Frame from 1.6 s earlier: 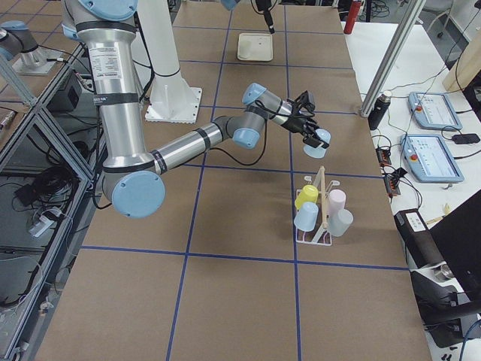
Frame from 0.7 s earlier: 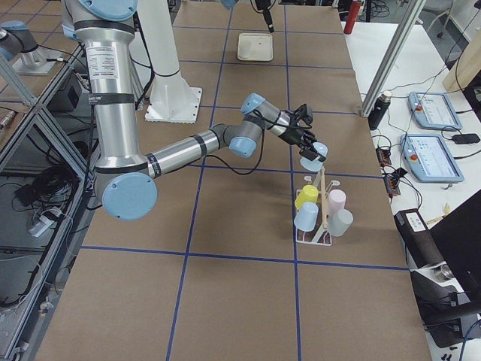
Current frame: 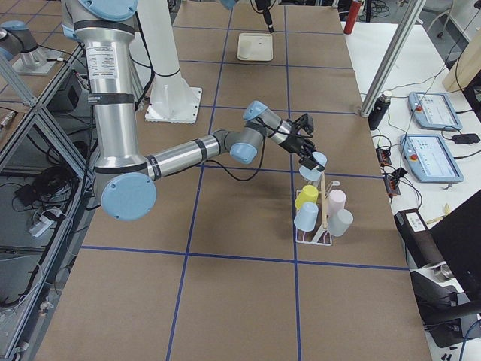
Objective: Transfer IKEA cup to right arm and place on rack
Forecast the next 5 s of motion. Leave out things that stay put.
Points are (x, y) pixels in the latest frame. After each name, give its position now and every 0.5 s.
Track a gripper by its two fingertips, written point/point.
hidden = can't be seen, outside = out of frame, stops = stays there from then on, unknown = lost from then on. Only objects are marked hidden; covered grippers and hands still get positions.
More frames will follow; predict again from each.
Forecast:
light blue cup: (313, 166) (312, 169) (311, 171) (310, 173) (308, 173) (307, 174) (307, 174) (307, 175) (304, 180) stops
robot's right gripper: (322, 159)/(323, 170) (320, 164)/(321, 175) (319, 166)/(320, 176) (319, 165)/(320, 175) (316, 166)/(317, 177) (315, 166)/(317, 177) (316, 165)/(317, 176) (315, 167)/(317, 178) (315, 172)/(316, 182) (313, 169)/(315, 184) (309, 157)/(312, 172)

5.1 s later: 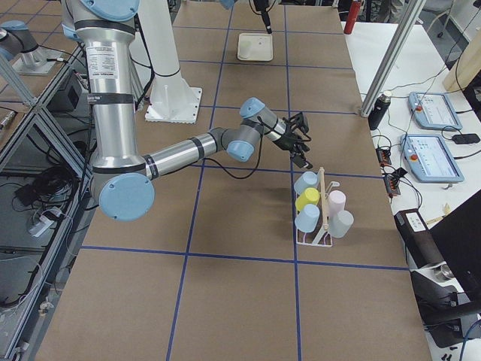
cream white cup: (246, 45) (246, 45) (246, 45) (246, 45) (246, 45) (246, 45) (246, 45) (246, 45) (246, 45) (258, 38) (275, 29)
robot's left gripper: (268, 31)/(269, 34) (260, 33)/(259, 38) (253, 32)/(250, 36) (252, 32)/(248, 37) (252, 33)/(248, 39) (251, 36)/(248, 40) (249, 38)/(246, 43) (246, 42)/(245, 44) (245, 43)/(245, 44) (254, 35)/(254, 35) (272, 19)/(272, 19)
robot's right gripper: (308, 152)/(311, 168) (302, 129)/(305, 147) (296, 102)/(296, 122) (292, 79)/(290, 100) (288, 71)/(286, 93) (288, 71)/(285, 92) (288, 71)/(285, 93) (288, 72)/(286, 93) (288, 72)/(285, 93) (288, 71)/(285, 92) (284, 64)/(282, 85)

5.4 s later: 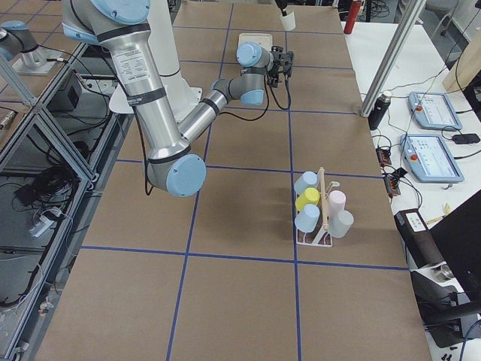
cream white cup: (289, 21) (293, 21) (295, 21) (288, 19) (286, 26) (284, 33) (283, 41) (282, 44) (281, 46) stops
robot's left gripper: (284, 16)/(284, 16) (288, 22)/(288, 22) (291, 22)/(291, 22) (282, 23)/(283, 22) (272, 29)/(272, 29) (273, 40)/(274, 40) (274, 44)/(274, 44) (273, 46)/(273, 46) (270, 50)/(270, 50) stops
robot's right gripper: (283, 59)/(280, 80) (283, 49)/(279, 70) (281, 38)/(277, 59) (281, 32)/(276, 53) (283, 33)/(278, 54) (283, 34)/(279, 54) (285, 35)/(280, 55) stops

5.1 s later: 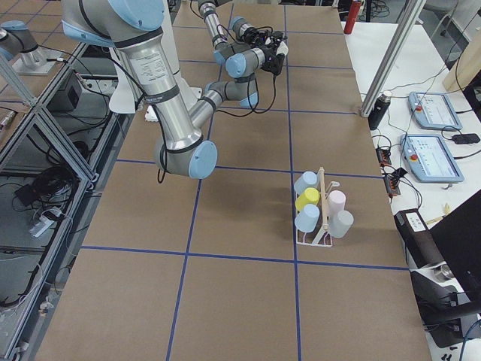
cream white cup: (280, 48) (280, 49) (281, 49) (284, 51) (301, 67) (318, 82) (335, 122) (349, 159) (344, 166) (339, 174) (336, 179)
robot's left gripper: (269, 51)/(269, 51) (269, 51)/(269, 51) (268, 52)/(270, 50) (262, 58)/(272, 40) (263, 58)/(272, 40) (267, 62)/(274, 45) (269, 61)/(275, 48) (266, 55)/(271, 46) stops
robot's right gripper: (286, 38)/(281, 57) (286, 39)/(281, 57) (286, 40)/(283, 54) (288, 40)/(285, 54) (302, 46)/(299, 61) (322, 74)/(320, 90) (346, 115)/(345, 130) (361, 153)/(361, 166) (357, 166)/(358, 179) (347, 173)/(348, 185) (342, 173)/(343, 185)

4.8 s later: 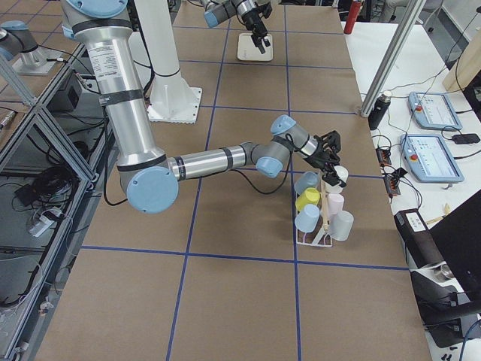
cream white cup: (336, 179) (335, 178) (335, 177) (334, 180) (332, 185) stops
robot's left gripper: (264, 53)/(268, 46) (263, 53)/(267, 46) (263, 52)/(267, 45) (263, 52)/(267, 45) (263, 51)/(267, 44) (262, 49)/(266, 42) (265, 41)/(268, 36) (270, 30)/(270, 28) (278, 10)/(274, 12) outside/(279, 3) outside
robot's right gripper: (343, 173)/(344, 186) (342, 171)/(342, 183) (342, 170)/(343, 182) (341, 173)/(342, 185) (338, 172)/(340, 187) (339, 167)/(341, 184) (340, 167)/(346, 187) (318, 179)/(326, 200) (290, 187)/(296, 210) (286, 191)/(291, 213) (283, 193)/(288, 216)

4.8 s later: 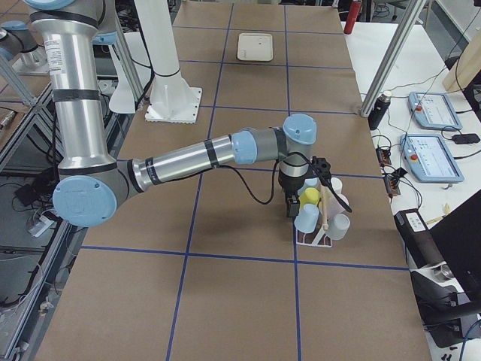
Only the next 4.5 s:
robot's right gripper: (285, 193)/(289, 215) (281, 193)/(286, 216) (278, 199)/(282, 222) (275, 213)/(276, 237) (276, 225)/(277, 251) (272, 217)/(271, 244) (266, 215)/(263, 241) (266, 221)/(264, 247) stops

